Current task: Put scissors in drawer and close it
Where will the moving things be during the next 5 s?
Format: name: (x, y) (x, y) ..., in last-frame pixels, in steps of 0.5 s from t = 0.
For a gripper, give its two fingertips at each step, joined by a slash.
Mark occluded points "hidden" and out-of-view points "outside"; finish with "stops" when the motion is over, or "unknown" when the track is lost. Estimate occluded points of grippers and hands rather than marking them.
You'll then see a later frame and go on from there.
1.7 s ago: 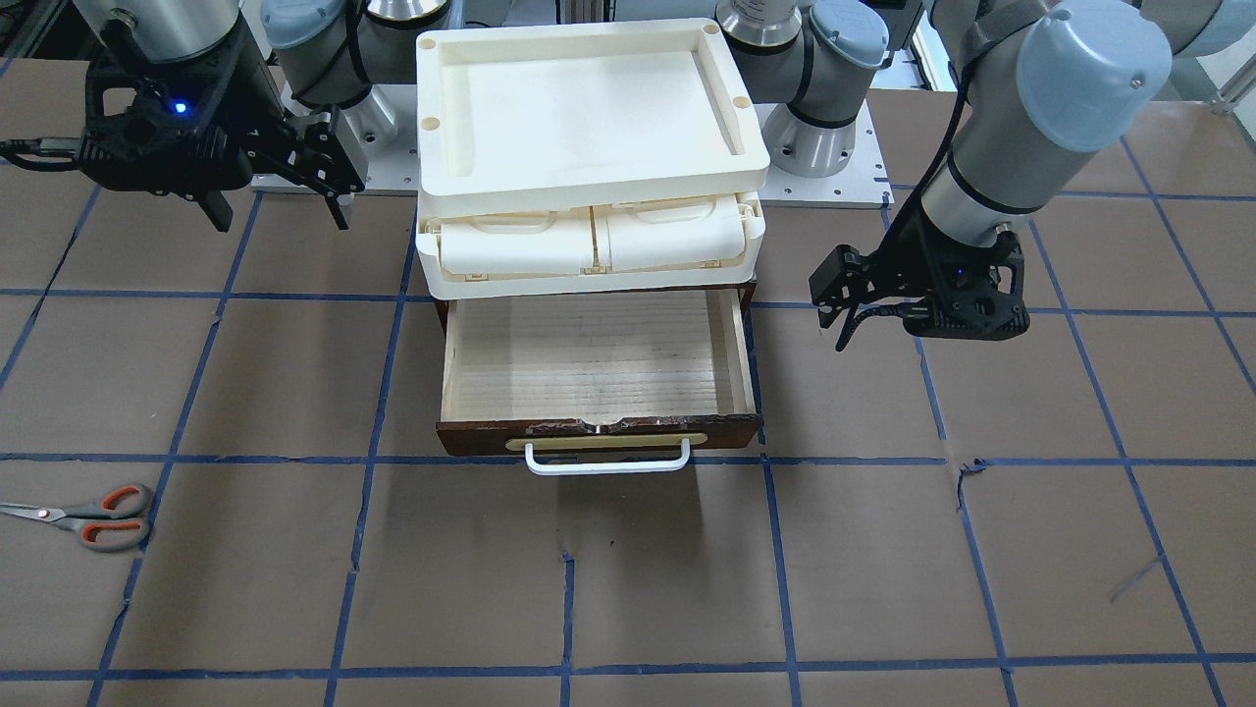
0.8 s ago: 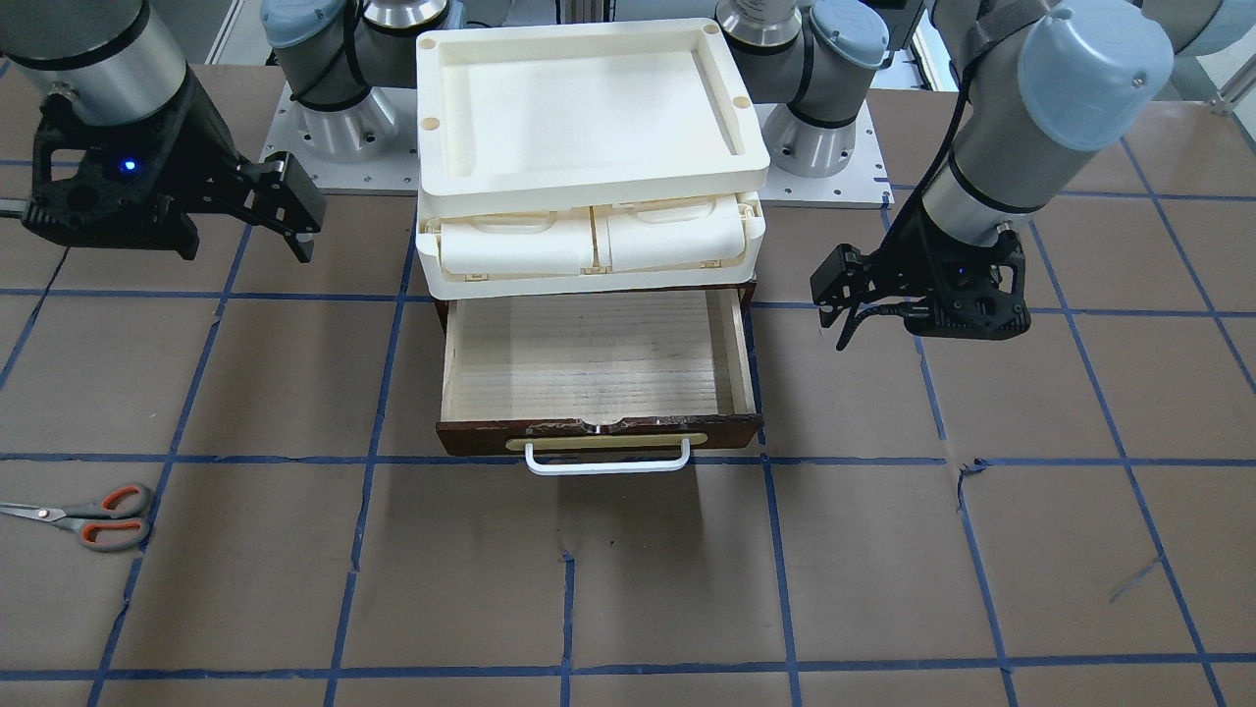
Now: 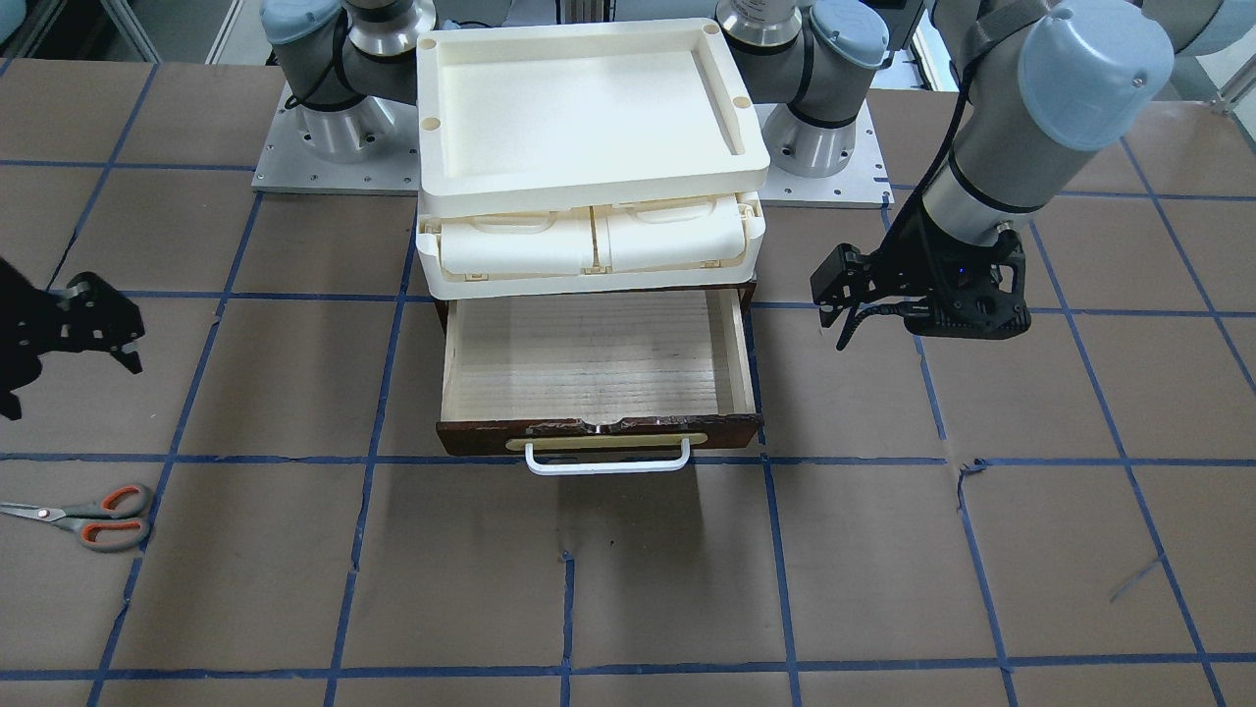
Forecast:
scissors with orange and grey handles: (75, 517) (75, 517) (75, 517) (75, 517) (75, 517) (75, 517) (63, 517) (111, 505) (308, 461) (481, 409) (556, 385)
robot's left gripper: (909, 323)/(826, 320) (909, 324)/(826, 320) (909, 323)/(825, 320) (909, 323)/(826, 320) (909, 322)/(826, 319) (909, 322)/(826, 318) (910, 322)/(826, 318) (910, 322)/(827, 318) (913, 323)/(829, 318) (946, 325)/(861, 324) (955, 325)/(870, 325)
robot's right gripper: (134, 371)/(23, 413) (33, 436)/outside (52, 453)/outside (66, 479)/(21, 554) (84, 484)/(44, 556) (83, 503)/(65, 537) (62, 510)/(47, 535) (66, 503)/(47, 532) (267, 458)/(255, 489) (487, 396)/(483, 424) (582, 364)/(582, 390)

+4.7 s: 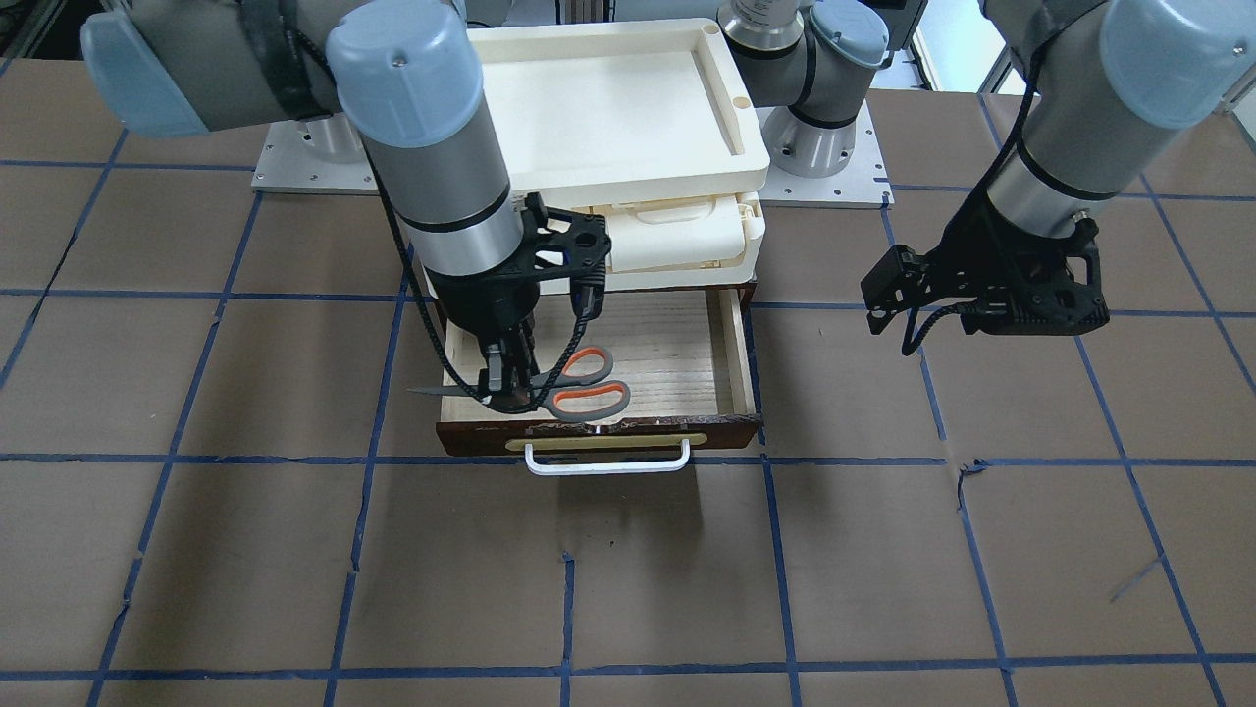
scissors with orange and grey handles: (542, 389) (565, 384) (588, 378) (610, 373) stops
robot's left gripper: (958, 325)/(873, 326) (952, 325)/(866, 324) (950, 325)/(865, 322) (949, 324)/(865, 321) (939, 323)/(856, 320) (933, 322)/(851, 318) (951, 332)/(868, 330) (948, 334)/(865, 332) (994, 359)/(905, 360) (943, 448)/(858, 440) (862, 493)/(783, 489)
robot's right gripper: (531, 379)/(529, 406) (600, 361)/(600, 386) (610, 361)/(612, 386) (609, 365)/(610, 390) (605, 364)/(607, 389) (602, 363)/(604, 387) (605, 347)/(608, 399) (595, 346)/(589, 414) (473, 326)/(411, 395) (372, 272)/(261, 299) (362, 244)/(255, 249)

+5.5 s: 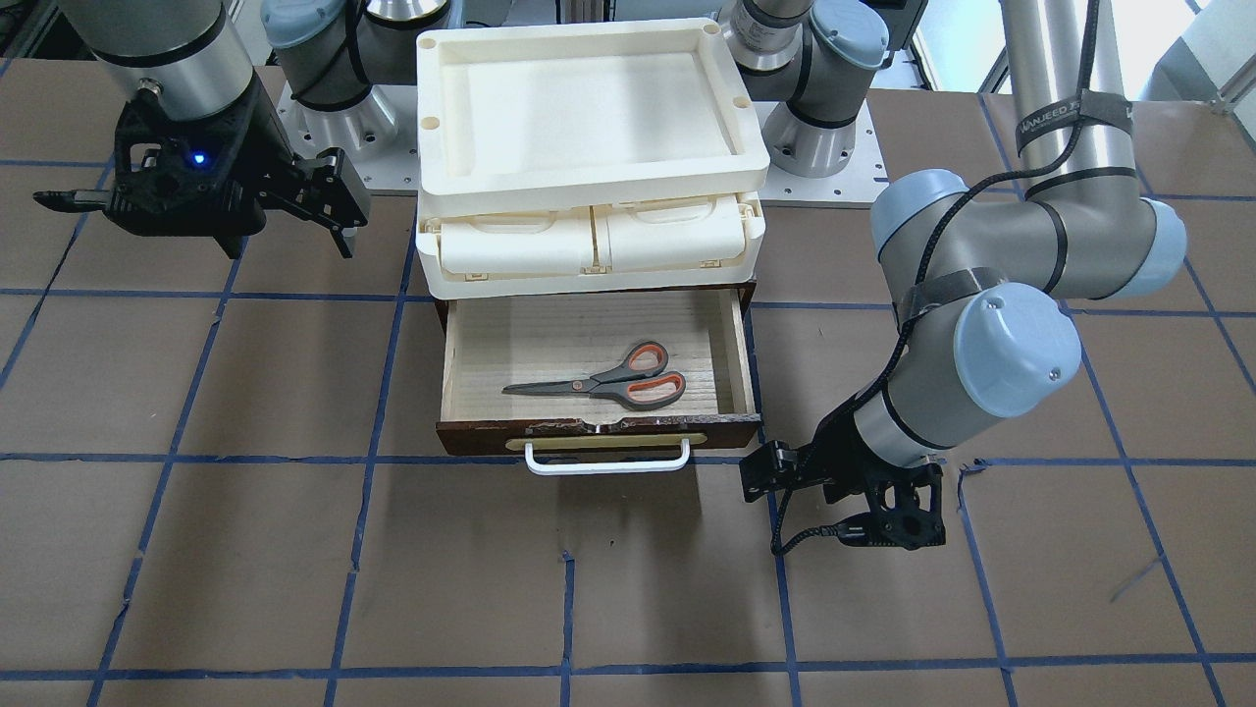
scissors with orange and grey handles: (606, 381) (608, 375) (610, 369) (612, 362) (611, 341) (609, 320) (608, 303) hidden hidden hidden hidden
brown wooden drawer with white handle: (597, 371) (599, 367) (602, 363) (604, 358) (603, 341) (601, 324) (599, 310) (598, 303) stops
robot's left gripper: (824, 493)/(751, 492) (799, 464)/(730, 466) (798, 433)/(730, 438) (798, 401)/(731, 407) (795, 372)/(728, 381) (791, 342)/(726, 356) (787, 316)/(722, 332) (783, 301)/(718, 317) (781, 297)/(716, 312) (806, 349)/(737, 360) (899, 355)/(815, 364)

